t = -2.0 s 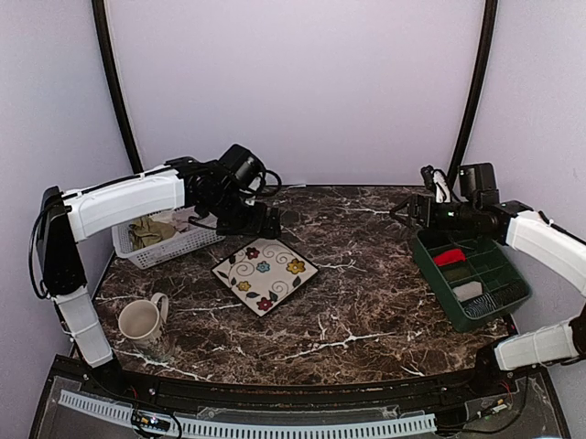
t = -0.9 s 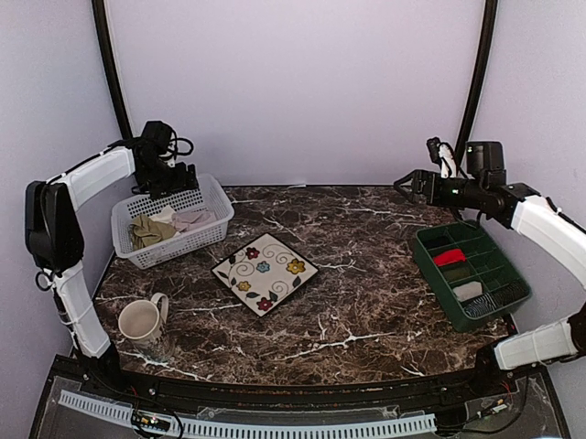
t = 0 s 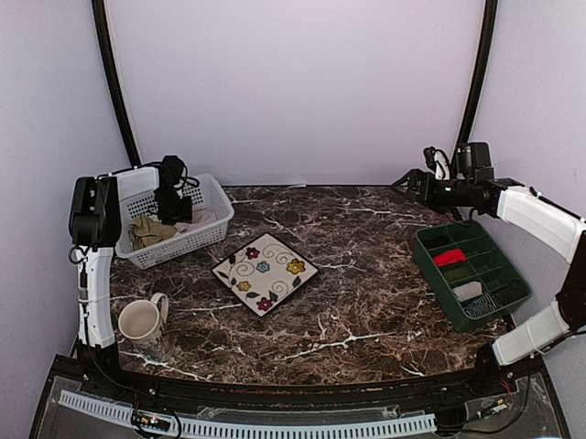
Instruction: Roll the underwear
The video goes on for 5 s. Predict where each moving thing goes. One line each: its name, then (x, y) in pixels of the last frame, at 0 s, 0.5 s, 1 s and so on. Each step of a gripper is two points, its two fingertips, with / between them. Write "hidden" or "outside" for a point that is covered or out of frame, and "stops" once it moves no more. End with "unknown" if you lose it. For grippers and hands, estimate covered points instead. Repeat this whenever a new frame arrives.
pink underwear with white waistband: (183, 219) (187, 214) (200, 187) (215, 176) (232, 192) (249, 207) (267, 223) (284, 238) (301, 254) (318, 270) (335, 285)
square floral plate: (265, 273) (265, 273) (265, 273) (261, 275) (252, 278) (243, 280) (233, 283) (224, 286) (215, 289) (205, 292) (196, 295)
olive green garment: (150, 232) (153, 230) (166, 227) (175, 224) stops
robot's left gripper: (175, 224)/(190, 222) (187, 198)/(188, 198) (192, 146)/(193, 146) (237, 119)/(238, 119) (335, 190)/(335, 190) (339, 252)/(353, 268) (314, 239)/(334, 253) (301, 244)/(320, 259) (288, 260)/(302, 279) (235, 273)/(251, 291) (239, 250)/(257, 266)
robot's right gripper: (393, 187)/(415, 198) (392, 184)/(414, 195) (390, 183)/(410, 193) (388, 182)/(407, 192) (391, 188)/(410, 198) (395, 206)/(414, 217) (396, 209)/(415, 220) (397, 213)/(417, 225) (396, 213)/(416, 225) (391, 220)/(411, 230) (366, 259)/(384, 260)

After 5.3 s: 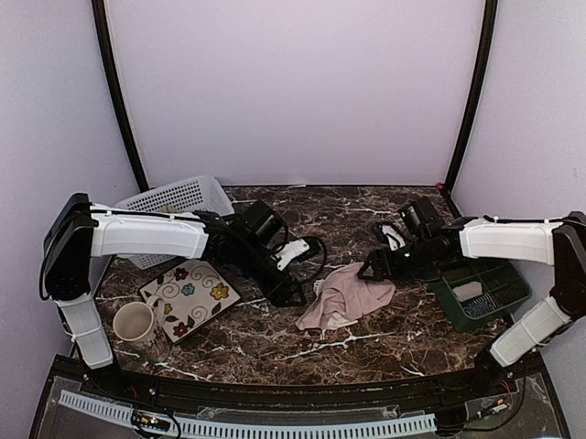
pink underwear with white waistband: (347, 296) (345, 292) (342, 287) (337, 283) (336, 266) (335, 268) (329, 319) (328, 319) (322, 315) (301, 308) (303, 308)
robot's left gripper: (290, 284)/(303, 302) (296, 308)/(303, 315) (301, 279)/(301, 279) (301, 263)/(301, 263) (297, 260)/(298, 261) (293, 232)/(294, 233) (261, 270)/(276, 291) (275, 264)/(288, 272) (280, 273)/(280, 273) (250, 273)/(250, 273) (253, 273)/(253, 273)
robot's right gripper: (359, 276)/(378, 275) (355, 274)/(365, 274) (366, 234)/(366, 234) (361, 263)/(380, 263) (369, 274)/(369, 274) (372, 249)/(372, 249) (368, 292)/(389, 291) (368, 276)/(382, 276) (370, 275)/(384, 273) (355, 268)/(371, 268) (327, 270)/(339, 271)

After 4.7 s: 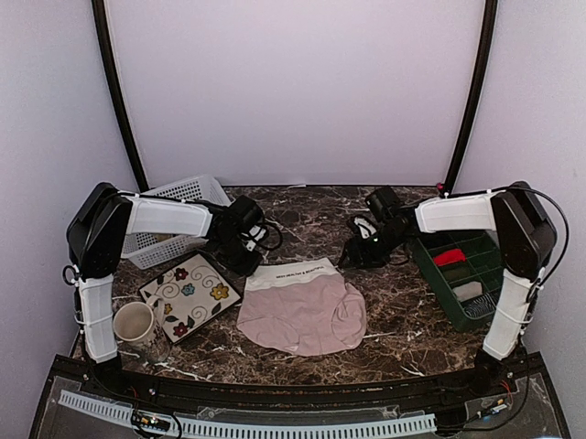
pink underwear with white waistband: (301, 308) (304, 308) (329, 303) (326, 306) (326, 306) (326, 306) (327, 302) stops
robot's left gripper: (250, 273)/(251, 273) (257, 273)/(258, 273) (270, 271)/(270, 272) stops
robot's right gripper: (339, 266)/(355, 267) (338, 273)/(338, 273) (339, 267)/(340, 266) (342, 270)/(355, 267) (315, 271)/(326, 268) (319, 269)/(332, 265) (327, 268)/(328, 268) (352, 256)/(352, 256) (345, 247)/(355, 245) (336, 270)/(348, 265) (352, 261)/(352, 261)

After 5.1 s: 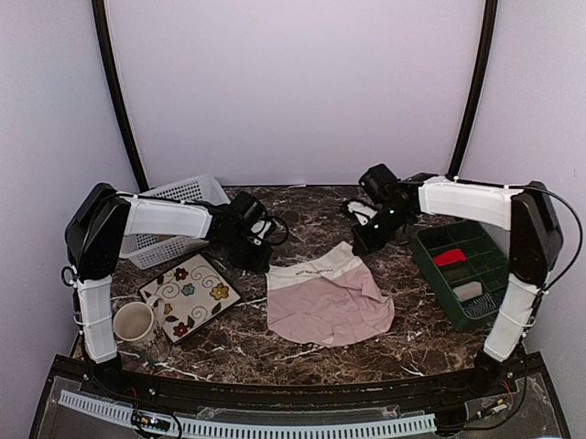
pink underwear with white waistband: (329, 299) (329, 234) (331, 233) (326, 285) (325, 314) (325, 314) (322, 311) (317, 306) (317, 305) (350, 277) (353, 274)
robot's left gripper: (267, 269)/(268, 270) (269, 204)/(270, 204) (271, 201)/(272, 202) (238, 202)/(270, 211) (245, 231)/(268, 241) (270, 286)/(283, 294) (265, 268)/(278, 275) (255, 251)/(274, 262) (246, 265)/(266, 276) (247, 262)/(267, 273) (250, 261)/(269, 272)
robot's right gripper: (356, 251)/(356, 251) (384, 196)/(384, 196) (395, 196)/(395, 196) (381, 207)/(411, 218) (371, 250)/(387, 252) (354, 280)/(364, 280) (359, 279)/(370, 279) (332, 253)/(342, 252) (311, 275)/(320, 273) (367, 252)/(377, 253) (352, 283)/(361, 281)

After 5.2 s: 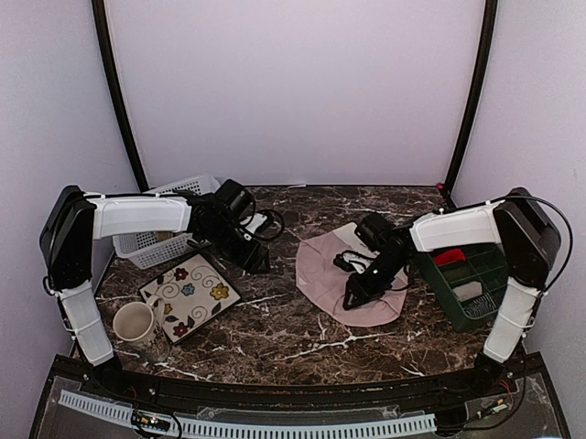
pink underwear with white waistband: (353, 274) (337, 287) (333, 292) (329, 299) (323, 307) (319, 311) stops
robot's left gripper: (250, 261)/(269, 271) (245, 255)/(265, 265) (257, 263)/(275, 273) (258, 263)/(276, 273) (272, 276)/(286, 286) (270, 302)/(280, 310) (263, 297)/(275, 308) (282, 248)/(297, 257) (285, 241)/(299, 247) (285, 254)/(297, 258) (293, 259)/(302, 267)
robot's right gripper: (345, 308)/(352, 305) (284, 312)/(293, 308) (334, 293)/(342, 291) (314, 340)/(320, 335) (332, 290)/(340, 289) (341, 335)/(349, 332) (336, 327)/(346, 323) (361, 255)/(372, 253) (360, 263)/(367, 261) (359, 266)/(363, 264) (361, 266)/(362, 265)

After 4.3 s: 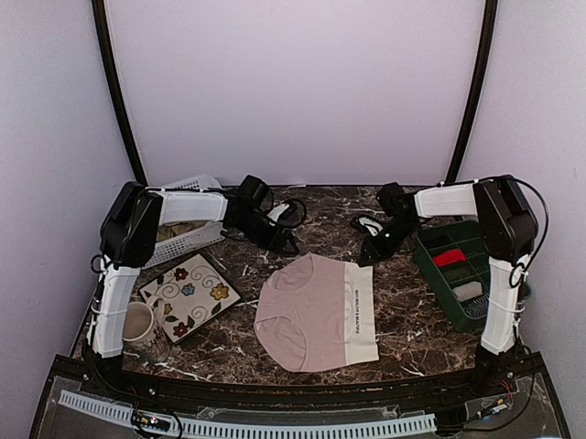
pink underwear with white waistband: (318, 313) (318, 313) (318, 313) (314, 306) (310, 299) (310, 303) (310, 315) (311, 324) stops
robot's left gripper: (285, 249)/(297, 253) (292, 259)/(303, 266) (295, 262)/(298, 265) (291, 258)/(291, 258) (288, 253)/(288, 254) (280, 264)/(280, 264) (275, 295)/(275, 295) (272, 316)/(272, 316) (266, 318)/(271, 331) (284, 310)/(292, 324) (287, 310)/(296, 325)
robot's right gripper: (360, 265)/(364, 263) (360, 266)/(363, 265) (361, 266)/(361, 266) (359, 262)/(359, 262) (356, 248)/(356, 248) (354, 253)/(354, 253) (360, 286)/(360, 286) (359, 311)/(359, 311) (357, 319)/(365, 315) (351, 321)/(361, 318) (341, 336)/(346, 334)

